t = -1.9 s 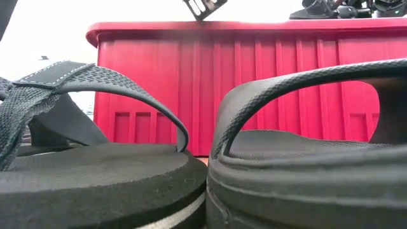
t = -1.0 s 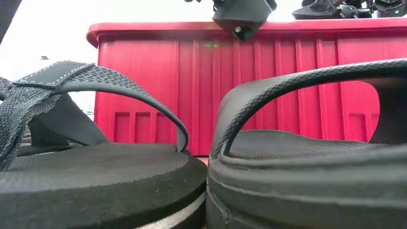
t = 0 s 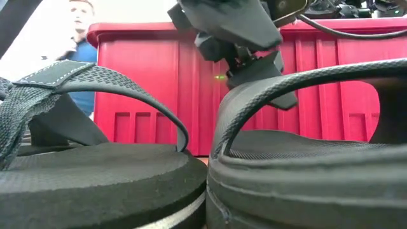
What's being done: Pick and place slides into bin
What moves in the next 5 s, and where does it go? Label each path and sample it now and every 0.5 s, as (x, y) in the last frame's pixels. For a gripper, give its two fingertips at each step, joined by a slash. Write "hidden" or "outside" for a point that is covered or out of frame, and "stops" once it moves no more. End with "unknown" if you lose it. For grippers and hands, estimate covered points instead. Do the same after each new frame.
black rubber slide: (328, 159) (328, 159) (337, 137) hidden hidden hidden hidden hidden hidden hidden hidden
left gripper: (291, 104)/(277, 42) (294, 135)/(278, 66) (296, 56)/(301, 34) outside outside outside outside (188, 45)/(181, 38) (199, 60)/(193, 54) (192, 76)/(186, 70) (182, 90)/(176, 83)
right gripper: (291, 14)/(294, 11) (291, 14)/(294, 11) (291, 14)/(294, 11) (292, 13)/(295, 11) (294, 15)/(300, 15) (296, 17)/(305, 19) (297, 20)/(308, 23) stops

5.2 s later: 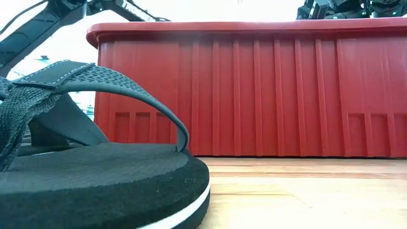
left gripper: (178, 95)/(172, 89) (166, 102)/(160, 96) (158, 109)/(152, 102) (156, 111)/(149, 105) (156, 111)/(149, 105) (156, 111)/(149, 105) (158, 109)/(152, 102) (162, 105)/(156, 99) (168, 101)/(161, 95) (175, 97)/(169, 90) (176, 97)/(170, 90)

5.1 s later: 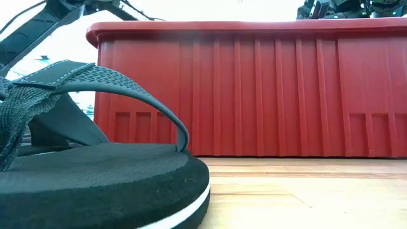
left gripper: (176, 97)/(170, 90) (165, 106)/(158, 100) (156, 113)/(149, 107) (159, 111)/(152, 104) (174, 97)/(165, 91) (189, 84)/(177, 78) outside outside outside (148, 0)/(145, 0) (146, 7)/(143, 6)
right gripper: (297, 22)/(308, 25) (297, 22)/(308, 25) (297, 22)/(308, 25) (297, 22)/(308, 25) (297, 22)/(308, 25) (297, 22)/(308, 25) (297, 22)/(309, 25) (299, 23)/(310, 26) (304, 25)/(312, 27) (295, 22)/(301, 24) (288, 15)/(293, 16)

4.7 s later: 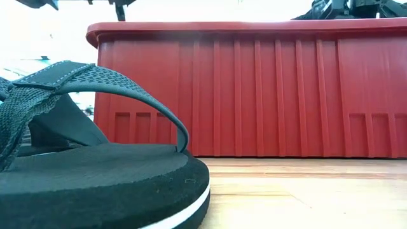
black flip-flop with white stripe: (86, 159) (86, 159) (86, 159) (86, 159) (86, 159) (86, 159) (86, 159) (86, 159) (91, 139) (127, 52) (192, 18)
left gripper: (148, 0)/(145, 0) (144, 12)/(142, 10) (144, 16)/(141, 13) (144, 18)/(141, 15) (144, 19)/(141, 17) (144, 20)/(141, 18) (144, 21)/(141, 19) (143, 24)/(141, 22) stops
right gripper: (291, 20)/(296, 22) (286, 11)/(291, 13) outside outside outside (189, 9)/(196, 15) (156, 33)/(177, 44) (146, 102)/(183, 100) (133, 90)/(163, 90) (143, 41)/(153, 45) outside

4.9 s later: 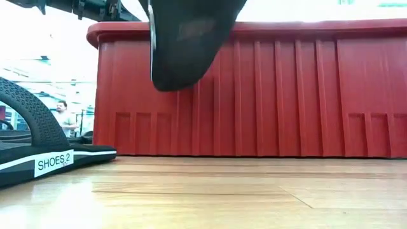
black flip-flop with white stripe: (192, 18) hidden hidden (272, 16) hidden hidden hidden hidden hidden hidden hidden
left gripper: (143, 24)/(141, 22) (141, 28)/(139, 25) (141, 28)/(139, 25) (140, 31)/(137, 29) (134, 37)/(137, 30) (131, 42)/(137, 32) (129, 46)/(137, 34) (127, 49)/(137, 35) (127, 50)/(137, 35) (127, 50)/(137, 35) (132, 37)/(137, 29)
right gripper: outside outside outside outside (277, 64)/(286, 67) (279, 66)/(289, 69) (283, 70)/(293, 74) (286, 73)/(296, 76) (280, 73)/(305, 76) (267, 57)/(296, 60) (259, 32)/(282, 36)

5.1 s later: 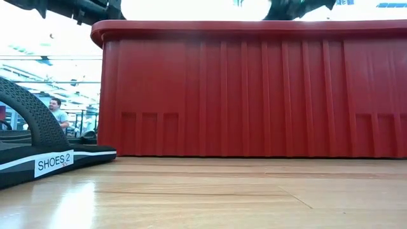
black flip-flop with SHOES 2 label: (29, 143) (29, 143) (29, 143) (29, 143) (29, 143) (29, 143) (29, 143) (29, 143) (29, 143) (32, 129) (50, 56)
left gripper: (134, 34)/(137, 28) (128, 9)/(127, 5) outside outside outside outside outside (2, 68)/(0, 42) (8, 113)/(0, 85) (0, 121)/(0, 92) outside

